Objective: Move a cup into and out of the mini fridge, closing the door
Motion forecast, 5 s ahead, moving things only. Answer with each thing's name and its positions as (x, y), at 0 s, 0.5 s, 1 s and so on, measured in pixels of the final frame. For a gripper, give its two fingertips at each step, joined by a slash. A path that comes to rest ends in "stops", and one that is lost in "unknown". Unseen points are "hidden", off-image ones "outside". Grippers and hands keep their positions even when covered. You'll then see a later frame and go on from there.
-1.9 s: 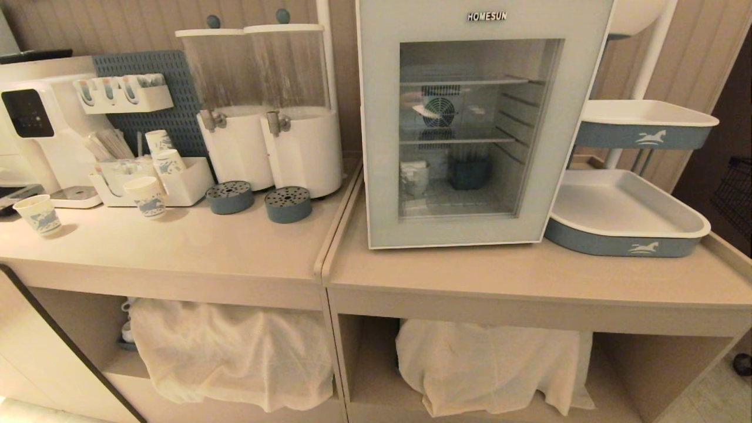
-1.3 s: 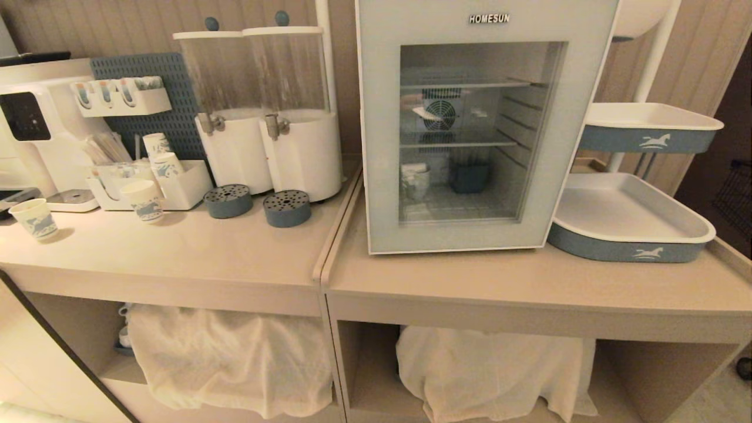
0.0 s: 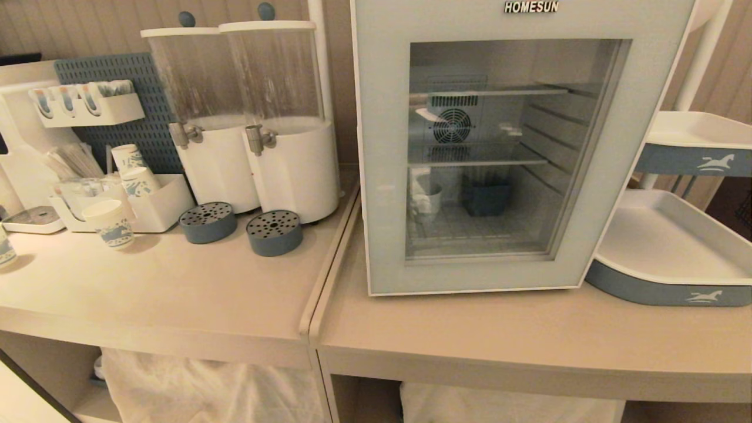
robot's left gripper: outside outside outside outside outside outside (164, 237)/(204, 244) (254, 182)/(280, 188) (292, 180)/(302, 194) (333, 184)/(346, 199) (352, 190)/(367, 208)

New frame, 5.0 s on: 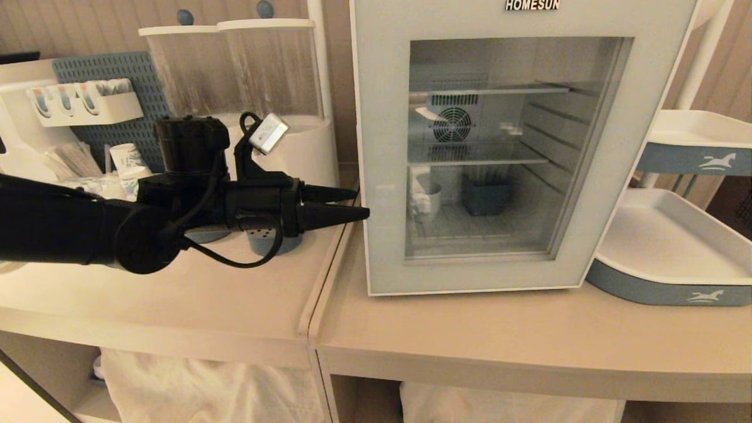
glass mini fridge door: (505, 148) (506, 148) (506, 148) (518, 157) (542, 175) (567, 194) (604, 206) (654, 214) (677, 217) stops
robot's left gripper: (352, 190)/(367, 208) (362, 188)/(380, 206) (374, 188)/(399, 207) (377, 212)/(401, 236) (391, 223)/(419, 258) (450, 253)/(508, 331) (543, 409)/outside outside outside (329, 397)/outside (144, 364)/outside

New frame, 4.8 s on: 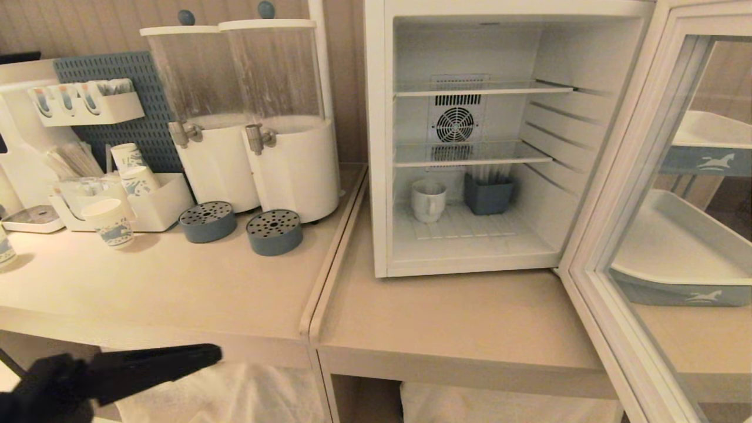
glass mini fridge door: (677, 215) (677, 215) (677, 215) (677, 215) (677, 215) (673, 210) (658, 192) (650, 179) (662, 178) (674, 177) (698, 172)
robot's left gripper: (219, 343)/outside outside outside outside outside outside stops

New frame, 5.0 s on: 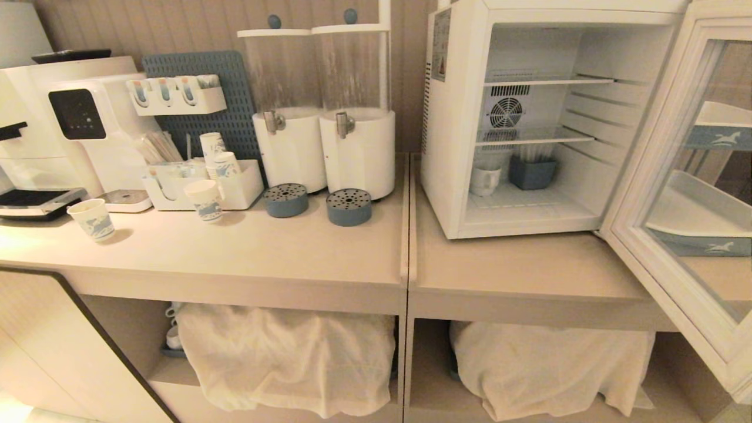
glass mini fridge door: (698, 172) (720, 175) (729, 188) (729, 188) (729, 188) (730, 203) (737, 244) (744, 274) stops

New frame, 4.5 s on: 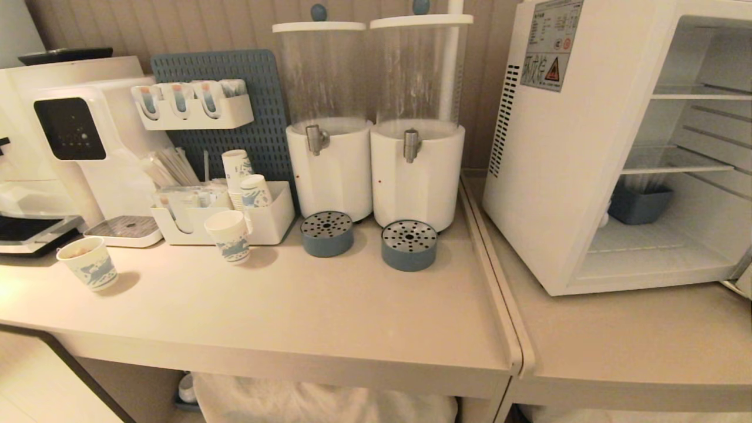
robot's right gripper: outside outside outside (656, 259)/(657, 258) (633, 245)/(637, 243) (597, 240)/(622, 233) (586, 238)/(618, 231) (574, 228)/(607, 221) (565, 223)/(600, 217) (562, 219)/(598, 213) (559, 219)/(595, 213)

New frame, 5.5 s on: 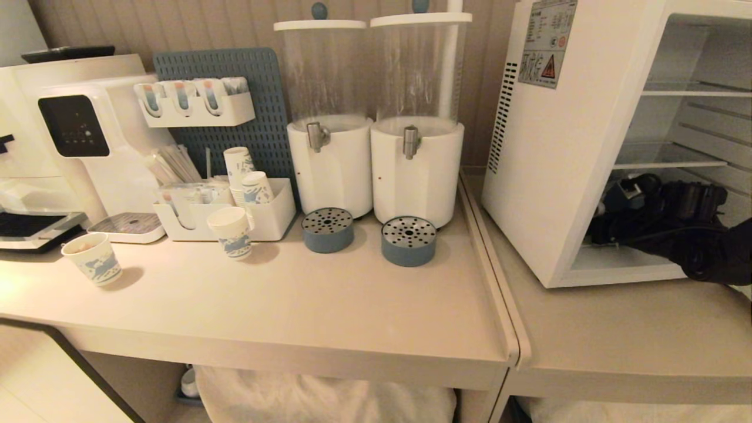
robot's right gripper: (557, 223)/(592, 218) (557, 223)/(592, 218) (557, 224)/(592, 218) (557, 218)/(592, 215) (557, 220)/(592, 217) (556, 220)/(591, 217) (549, 216)/(583, 212) (542, 217)/(575, 212) (539, 216)/(573, 211) (537, 218)/(571, 213) (544, 219)/(565, 216)

